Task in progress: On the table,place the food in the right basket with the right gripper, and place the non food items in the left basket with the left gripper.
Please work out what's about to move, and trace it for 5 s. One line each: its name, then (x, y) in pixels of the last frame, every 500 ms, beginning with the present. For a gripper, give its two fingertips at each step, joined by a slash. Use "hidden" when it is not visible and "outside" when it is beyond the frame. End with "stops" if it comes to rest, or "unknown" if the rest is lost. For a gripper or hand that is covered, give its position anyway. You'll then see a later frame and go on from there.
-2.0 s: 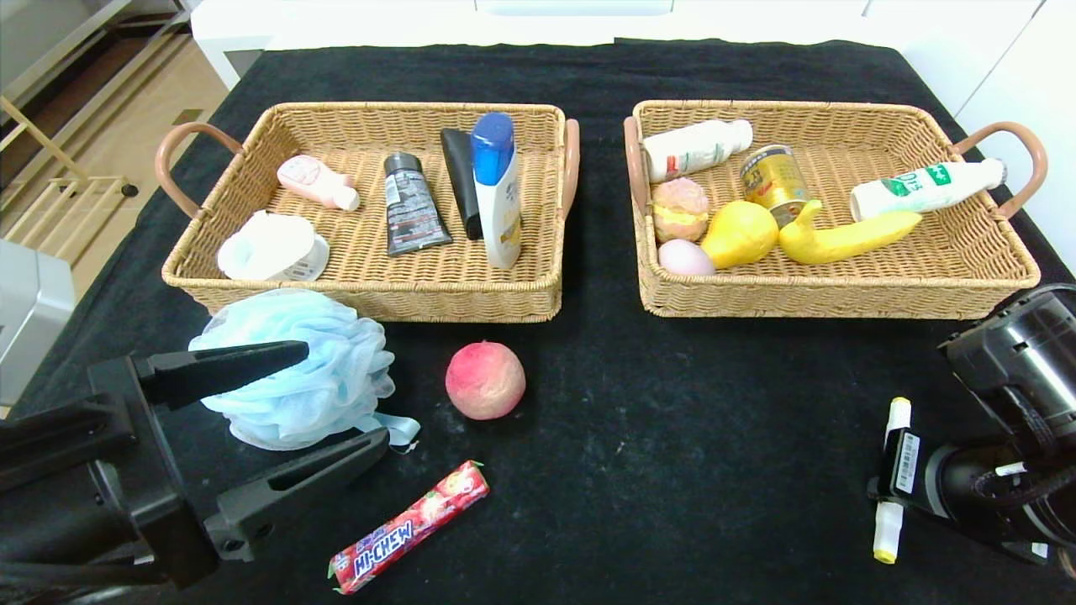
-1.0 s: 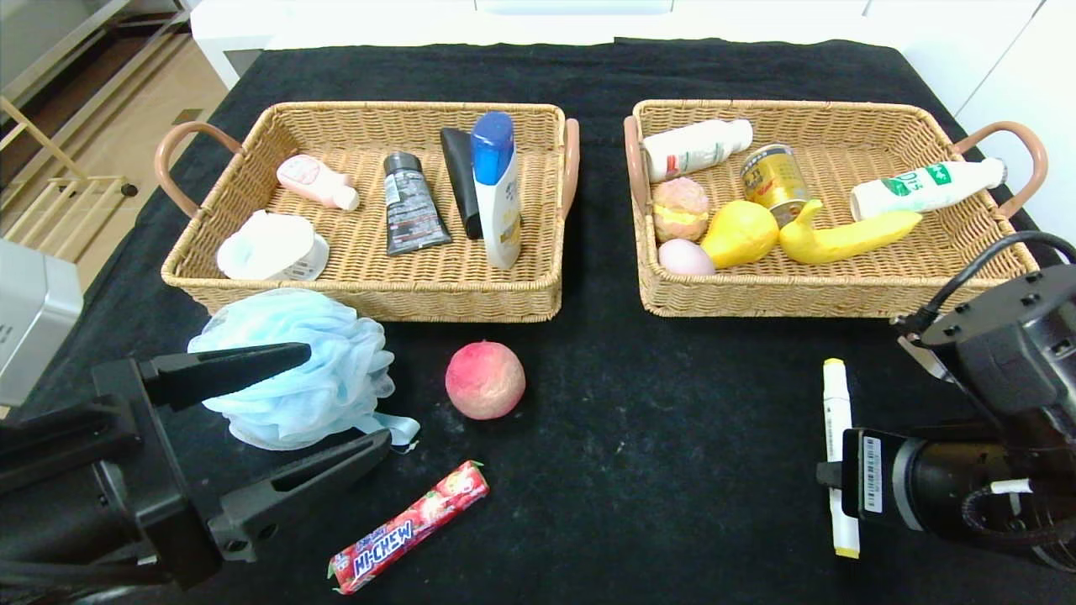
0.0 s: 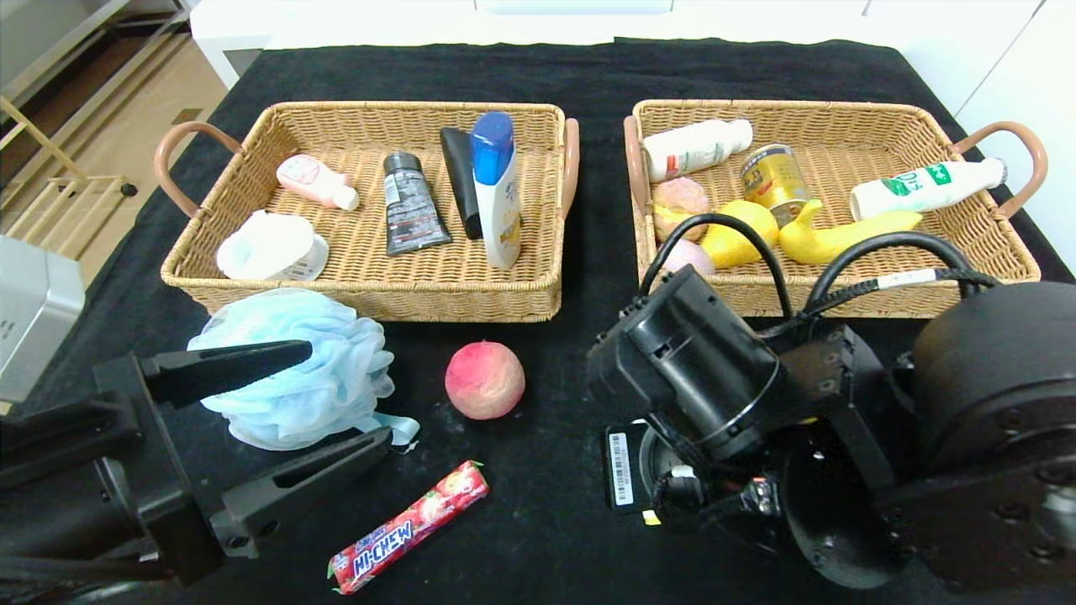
white marker with yellow ends: (642, 434) (616, 420) (607, 415) stops
robot's left gripper: (308, 352)/(380, 438) (305, 349)/(378, 436) (304, 346)/(377, 433) (307, 352)/(379, 438) (309, 353)/(381, 438) (297, 372)/(370, 454) (255, 365)/(336, 443) (192, 349)/(282, 416) (162, 334)/(268, 375) (226, 314)/(323, 332) (264, 355)/(354, 363)
robot's right gripper: (637, 453)/(654, 451) (595, 429)/(612, 427) (583, 426)/(600, 423) (557, 428)/(621, 419) (593, 405)/(688, 390) (627, 419)/(713, 388) (695, 466)/(770, 405) (757, 483)/(820, 406) stops

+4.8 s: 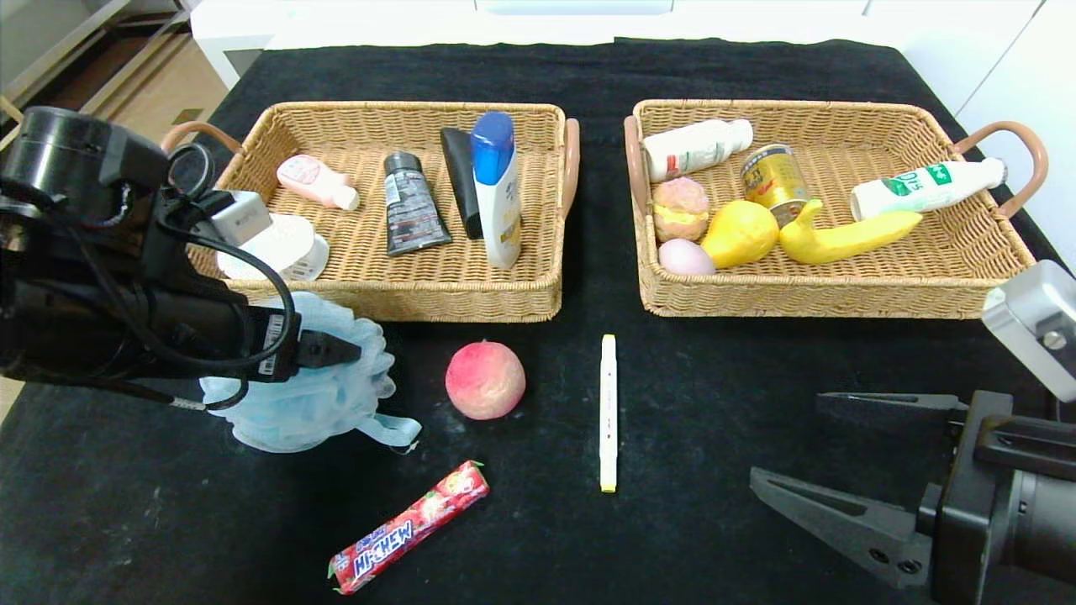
light blue bath pouf: (298, 371) (301, 376) (302, 379) (303, 382) (282, 370) (232, 282) (231, 173) (259, 126) (289, 147) (320, 168) (336, 192)
robot's left gripper: (255, 341)/(347, 350) (277, 364)/(360, 372) (301, 371)/(341, 375) (303, 370)/(341, 374) (290, 362)/(328, 367) (235, 291)/(277, 295) (214, 144)/(258, 144) (265, 102)/(304, 102) (300, 134)/(335, 133) (287, 146)/(346, 144) (280, 152)/(357, 149)

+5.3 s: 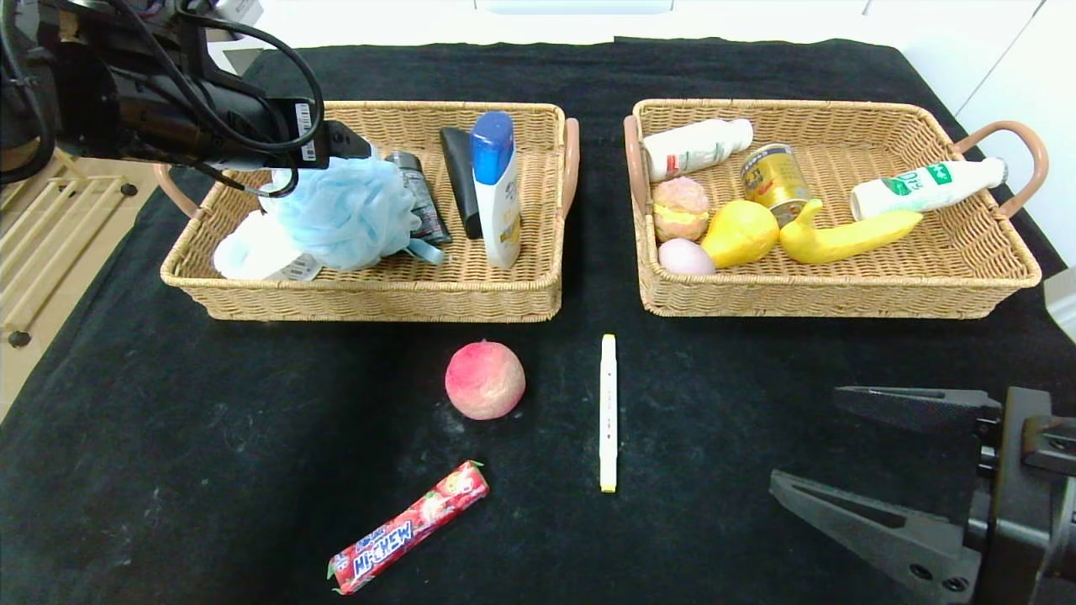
robot's left gripper: (277, 152)/(359, 149) (247, 134)/(340, 131) (213, 138)/(318, 136) (254, 209)/(360, 219) (316, 275)/(418, 300) (375, 304)/(475, 333) (416, 320)/(515, 338) (429, 344)/(525, 356) (438, 356)/(532, 367) (450, 368)/(526, 378) (459, 370)/(517, 378)
robot's right gripper: (781, 482)/(841, 398) (783, 489)/(841, 401) (784, 500)/(841, 406) (789, 497)/(845, 403) (789, 494)/(846, 401) (796, 488)/(852, 395) (799, 484)/(855, 391) (800, 491)/(856, 393) stops

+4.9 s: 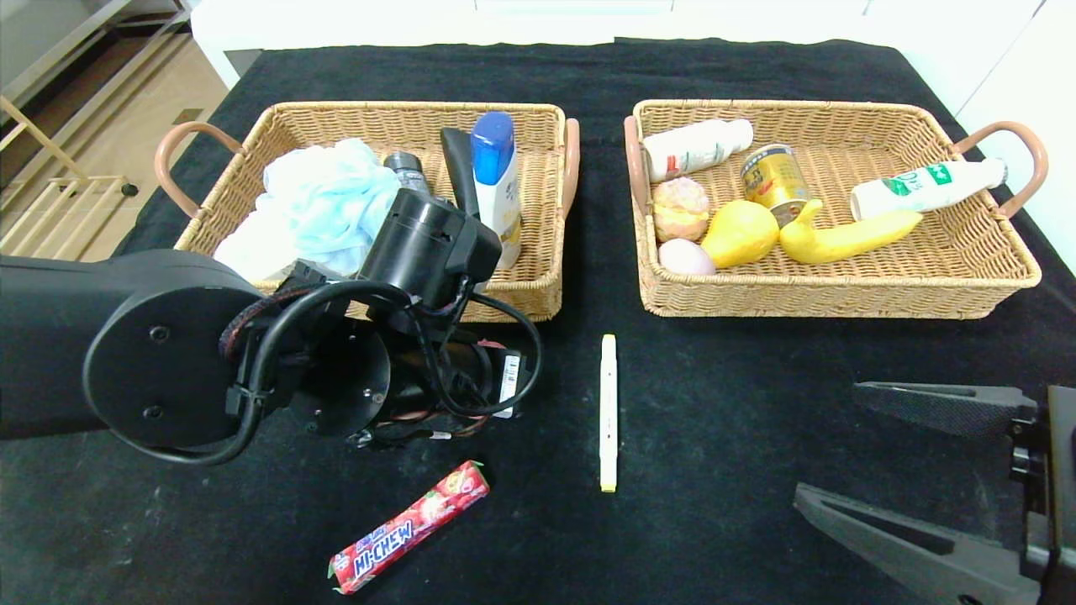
pink peach: (486, 380) (473, 359) (544, 305) (660, 295) (737, 324) (746, 358) (746, 379) (745, 387) stops
robot's left gripper: (459, 370)/(517, 378) (453, 353)/(513, 362) (493, 309)/(560, 322) (636, 256)/(707, 270) (709, 308)/(779, 330) (713, 334)/(778, 358) (719, 359)/(783, 385) (714, 361)/(787, 392) (705, 357)/(796, 395) (670, 328)/(774, 367) (590, 346)/(694, 377)
robot's right gripper: (806, 495)/(861, 395) (822, 487)/(874, 385) (927, 485)/(956, 368) (1063, 481)/(1055, 341) outside outside outside outside outside outside outside

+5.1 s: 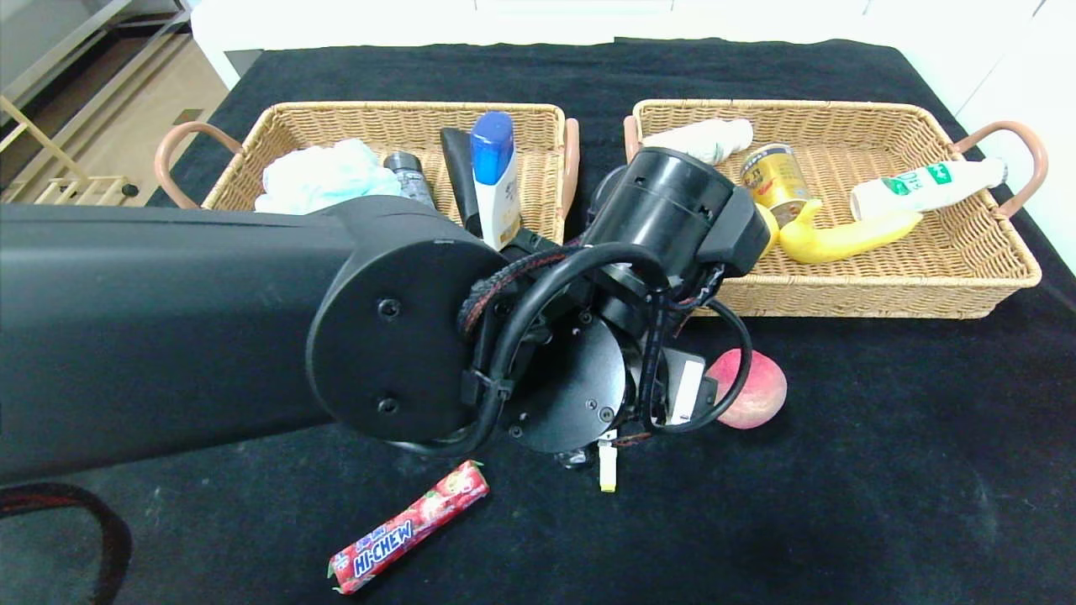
white marker with yellow ends: (609, 413) (609, 413) (609, 413) (606, 412) (605, 412) (603, 405) (553, 381) (481, 351) (420, 293) (415, 213) (432, 191)
robot's left gripper: (586, 353)/(690, 383) (559, 378)/(658, 400) (561, 393)/(641, 411) (594, 405)/(604, 407) (594, 406)/(605, 409) (594, 405)/(605, 407) (563, 365)/(576, 366) (477, 352)/(489, 353) (404, 270)/(416, 270) (406, 208)/(418, 208) (416, 175)/(427, 175)

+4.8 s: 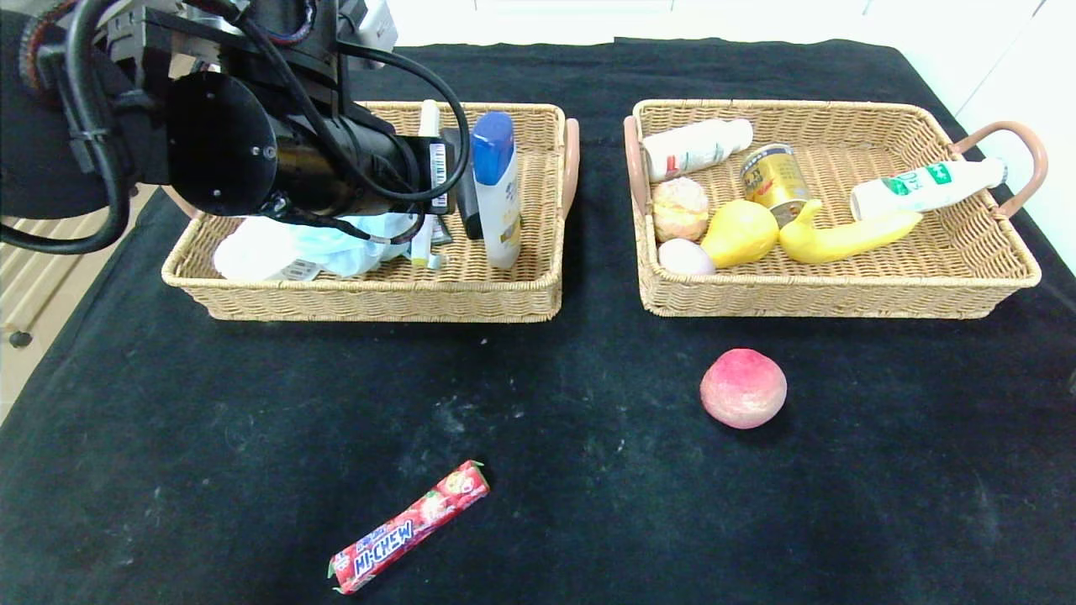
white marker with yellow ends: (425, 183) (442, 203) (456, 220) stops
robot's left gripper: (417, 182)/(428, 182) (425, 168)/(436, 168) (408, 169)/(461, 171) (390, 170)/(469, 173) (362, 212)/(452, 222) (351, 291)/(450, 318) (376, 372)/(473, 423) (381, 431)/(470, 498) (372, 467)/(458, 538) (367, 482)/(452, 552) (379, 480)/(463, 543)
robot's right gripper: outside outside outside outside outside outside/(1071, 383) outside/(1058, 388) outside/(1046, 393) (1058, 602)/(1034, 399) outside/(1033, 402) outside/(1033, 404)

